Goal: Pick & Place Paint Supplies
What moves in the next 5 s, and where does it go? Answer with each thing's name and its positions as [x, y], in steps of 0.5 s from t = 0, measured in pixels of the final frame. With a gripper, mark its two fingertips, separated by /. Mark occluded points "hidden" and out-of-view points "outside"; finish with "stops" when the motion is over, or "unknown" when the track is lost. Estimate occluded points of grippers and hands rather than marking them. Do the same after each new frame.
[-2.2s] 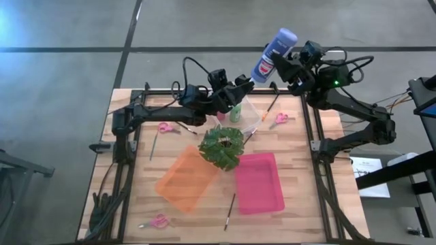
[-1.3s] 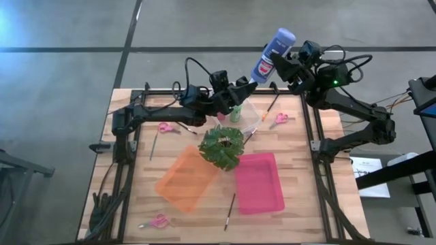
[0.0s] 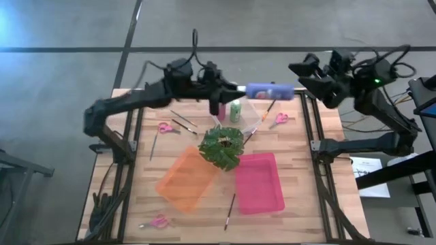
blue paint bottle: [267, 91] [228, 92] [230, 103] [230, 110] [232, 113] [234, 114] [243, 109] [251, 106] [256, 105] stops
robot's left gripper: [242, 87]/[243, 91] [208, 87]/[210, 92] [215, 96]/[217, 100] [215, 100]/[218, 104] [218, 106]/[221, 110] [219, 107]/[222, 111] [230, 99]/[232, 104] [236, 98]/[238, 103] [239, 96]/[240, 101] [243, 92]/[244, 96] [242, 93]/[243, 97]
robot's right gripper: [301, 79]/[291, 67] [296, 92]/[290, 81] [293, 108]/[292, 100] [291, 119]/[293, 111] [287, 121]/[290, 114] [286, 117]/[289, 110] [283, 108]/[284, 103] [281, 106]/[281, 106] [274, 108]/[274, 108] stops

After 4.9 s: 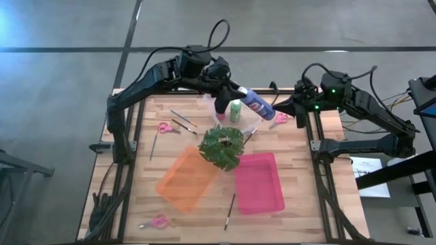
blue paint bottle: [257, 103] [245, 108] [234, 113] [230, 116] [230, 119] stops
robot's left gripper: [243, 91]/[245, 95] [225, 101]/[227, 105] [226, 102]/[229, 106] [223, 109]/[226, 114] [224, 114]/[227, 118] [225, 114]/[228, 119] [225, 115]/[228, 120] [224, 114]/[229, 121] [223, 110]/[229, 117] [207, 106]/[212, 114] [180, 117]/[183, 126]
robot's right gripper: [273, 107]/[273, 107] [284, 100]/[284, 100] [286, 99]/[286, 99] [286, 100]/[286, 100] [286, 100]/[286, 100] [286, 100]/[286, 100] [287, 99]/[287, 99] [289, 99]/[289, 99] [289, 99]/[289, 99] [291, 99]/[291, 99] [287, 105]/[287, 104]

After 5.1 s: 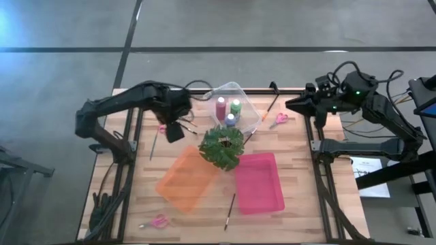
robot's left gripper: [172, 121]/[176, 129] [170, 133]/[176, 135] [170, 120]/[174, 122] [164, 115]/[166, 119] [166, 119]/[164, 123] [169, 121]/[167, 125] [169, 122]/[167, 126] [168, 125]/[166, 128] [166, 129]/[166, 129] [167, 134]/[167, 134] [167, 135]/[167, 135]
robot's right gripper: [287, 106]/[286, 103] [304, 93]/[303, 88] [306, 89]/[304, 84] [306, 88]/[304, 84] [308, 89]/[305, 85] [318, 89]/[314, 85] [318, 88]/[315, 83] stops

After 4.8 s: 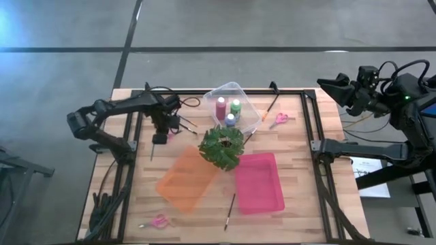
pink scissors: [170, 135] [177, 135] [186, 150] [188, 197] [206, 231] [236, 217] [249, 198] [254, 192] [259, 195] [263, 198] [263, 198]
robot's left gripper: [167, 134]/[167, 135] [173, 131]/[173, 131] [183, 150]/[183, 150] [185, 198]/[185, 198] [203, 232]/[203, 232] [234, 221]/[234, 221] [247, 201]/[247, 201] [248, 192]/[249, 193] [247, 192]/[249, 197] [201, 235]/[201, 241] [158, 230]/[159, 237]
robot's right gripper: [320, 85]/[316, 81] [319, 86]/[316, 81] [320, 89]/[316, 83] [320, 92]/[316, 87] [327, 94]/[321, 88] [328, 92]/[323, 86] [328, 92]/[324, 85] [334, 91]/[329, 84] [338, 90]/[333, 83] [342, 91]/[337, 84] [346, 90]/[342, 82]

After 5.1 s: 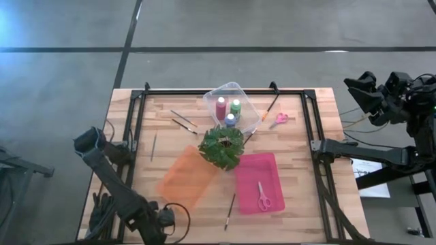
robot's left gripper: [159, 233]/[160, 239] [161, 225]/[162, 231] [156, 227]/[156, 233] [157, 227]/[157, 231] [160, 229]/[159, 232] [161, 227]/[159, 233] [160, 226]/[158, 232] [159, 229]/[158, 235] [159, 227]/[159, 229] [160, 237]/[160, 237] outside
robot's right gripper: [346, 88]/[342, 80] [339, 86]/[336, 79] [331, 88]/[328, 81] [328, 89]/[325, 83] stops

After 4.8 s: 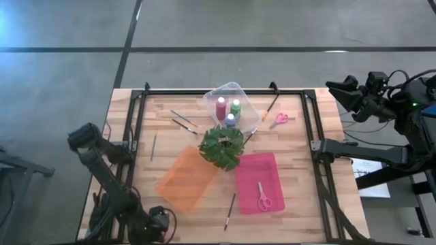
pink scissors: [157, 231] [189, 199] [225, 183] [255, 177] [264, 175] [266, 183] [268, 195] stops
robot's left gripper: [163, 243]/[163, 243] [190, 221]/[190, 221] [228, 190]/[228, 190] [268, 182]/[268, 182] [271, 180]/[271, 180] [270, 177]/[271, 183] [251, 164]/[252, 171] [214, 127]/[217, 133] [200, 122]/[204, 128] stops
robot's right gripper: [327, 89]/[324, 84] [327, 89]/[324, 84] [327, 96]/[323, 90] [329, 101]/[323, 94] [332, 104]/[326, 96] [332, 104]/[326, 97] [301, 119]/[301, 114] [280, 120]/[287, 117] [281, 117]/[289, 117] [287, 118]/[294, 122] [284, 118]/[290, 124]

